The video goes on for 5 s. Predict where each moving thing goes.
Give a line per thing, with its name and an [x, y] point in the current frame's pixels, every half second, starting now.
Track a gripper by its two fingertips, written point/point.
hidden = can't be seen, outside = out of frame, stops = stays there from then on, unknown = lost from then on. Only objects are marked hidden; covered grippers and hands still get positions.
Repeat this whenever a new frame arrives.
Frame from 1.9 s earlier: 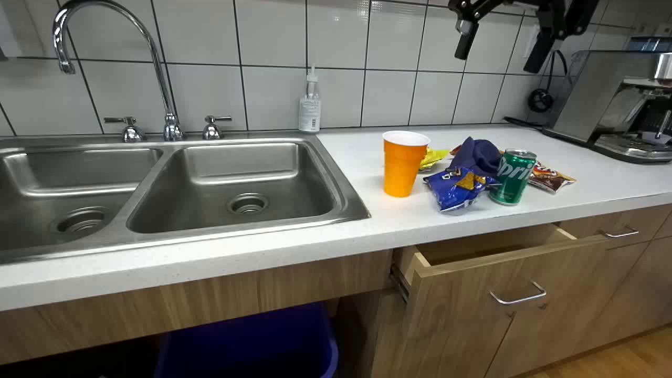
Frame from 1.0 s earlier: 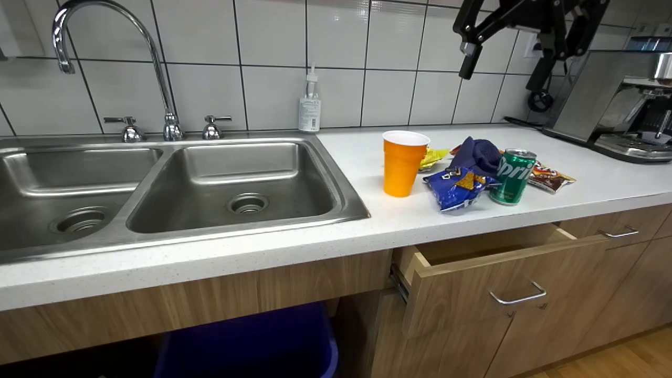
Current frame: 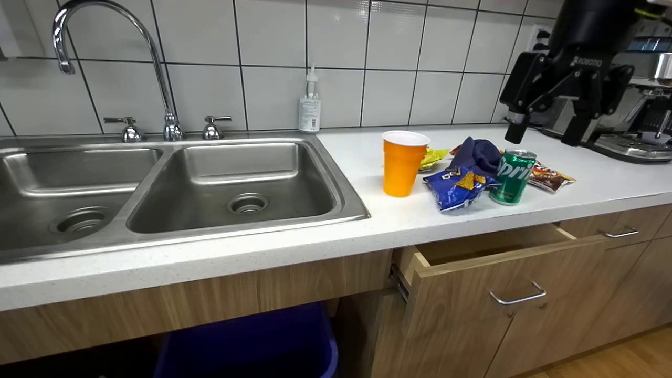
gripper: [566, 143]/[515, 142] [579, 166]/[531, 171] [584, 189]/[537, 195] [582, 210]/[535, 218] [582, 212]/[535, 220] [582, 215]/[535, 223] [567, 223]/[524, 233] [554, 235]/[516, 246] [534, 235]/[499, 247] [531, 238]/[498, 252] [529, 239]/[496, 253]

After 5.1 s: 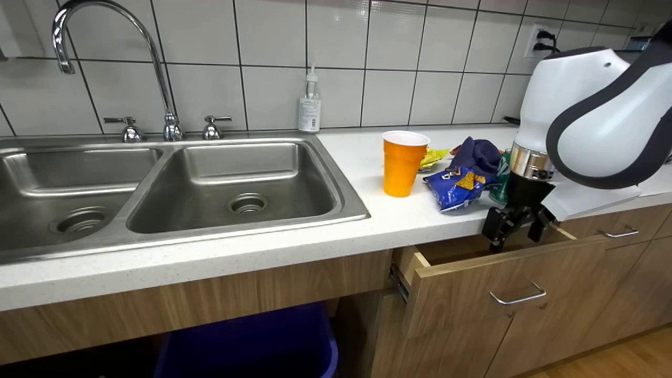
wooden drawer with metal handle: [496, 274] [496, 274] [499, 277] [505, 282] [513, 287] [522, 293] [527, 297] stops
gripper: [530, 239]/[496, 253] [531, 242]/[496, 254] [539, 247]/[502, 258] [549, 255]/[509, 265] [562, 264]/[521, 274] [578, 275]/[536, 287] [593, 286]/[550, 299] [597, 285]/[553, 300] [591, 272]/[547, 285] [587, 234]/[540, 243] [595, 202]/[545, 205]

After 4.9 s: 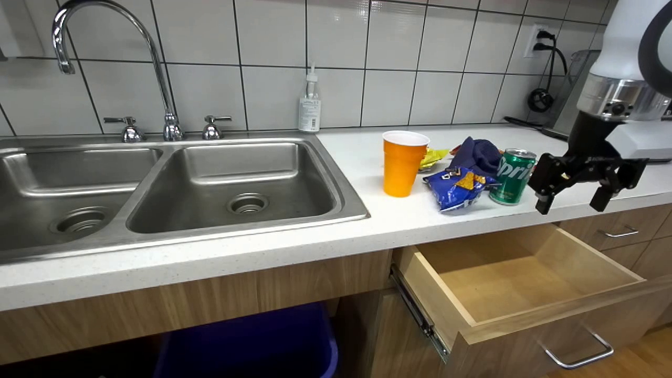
gripper: [592, 208]/[543, 212] [606, 190]/[554, 190] [620, 176]/[566, 172] [623, 164]/[569, 158] [611, 157]/[560, 152] [592, 153]/[545, 146] [576, 158]/[533, 151] [563, 163]/[521, 157] [556, 166]/[515, 161] [550, 169]/[523, 165] [539, 169]/[536, 169]

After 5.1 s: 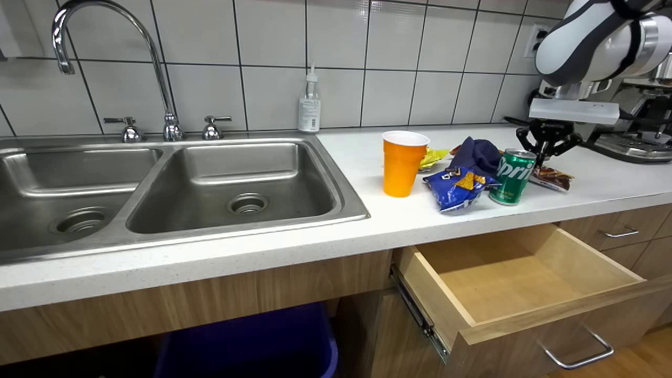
orange and brown Fritos bag: [542, 175] [539, 174] [540, 173] [541, 171] [550, 173] [565, 182] [577, 193] [584, 203] [582, 213] [587, 223] [589, 233]
gripper: [538, 169]/[536, 168] [534, 165]/[533, 165] [536, 164]/[535, 163] [538, 160]/[537, 160] [547, 162]/[546, 162] [562, 171]/[562, 171] [572, 183]/[572, 183] [572, 189]/[572, 189] [569, 200]/[569, 200] [575, 209]/[574, 209] [580, 220]/[579, 220]

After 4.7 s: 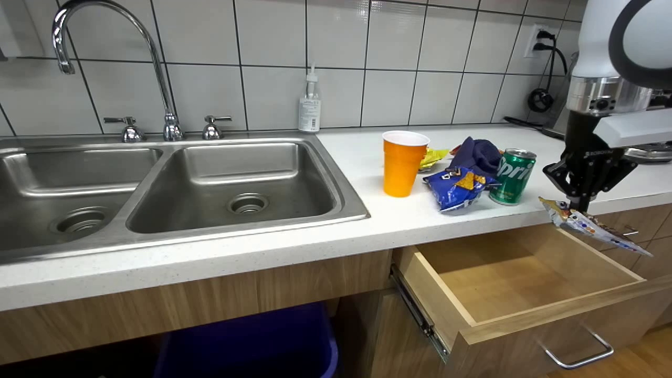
orange and brown Fritos bag: [589, 226] [589, 236] [588, 246] [582, 252] [578, 252] [569, 251] [546, 275] [540, 282] stops
gripper: [577, 213]/[576, 213] [579, 224]/[579, 224] [574, 234]/[574, 234] [569, 240]/[568, 240] [564, 241]/[564, 241] [557, 240]/[557, 240] [558, 239]/[546, 243] [566, 231]/[532, 242] [561, 219]/[522, 229] [566, 200]/[527, 210] [564, 188]/[526, 199]

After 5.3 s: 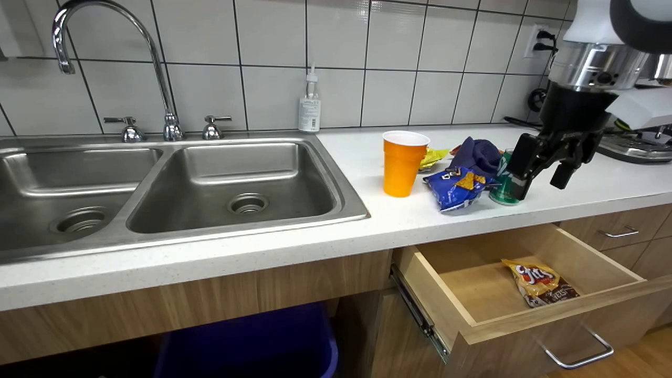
gripper: [553, 186]/[518, 197] [548, 183]/[514, 195] [547, 183]/[514, 195] [532, 165]/[499, 176] [501, 147]/[467, 154] [484, 150]/[450, 156] [482, 157]/[448, 162] [480, 165]/[446, 170] [477, 168]/[443, 173] [467, 174]/[448, 177] [457, 177]/[456, 177]

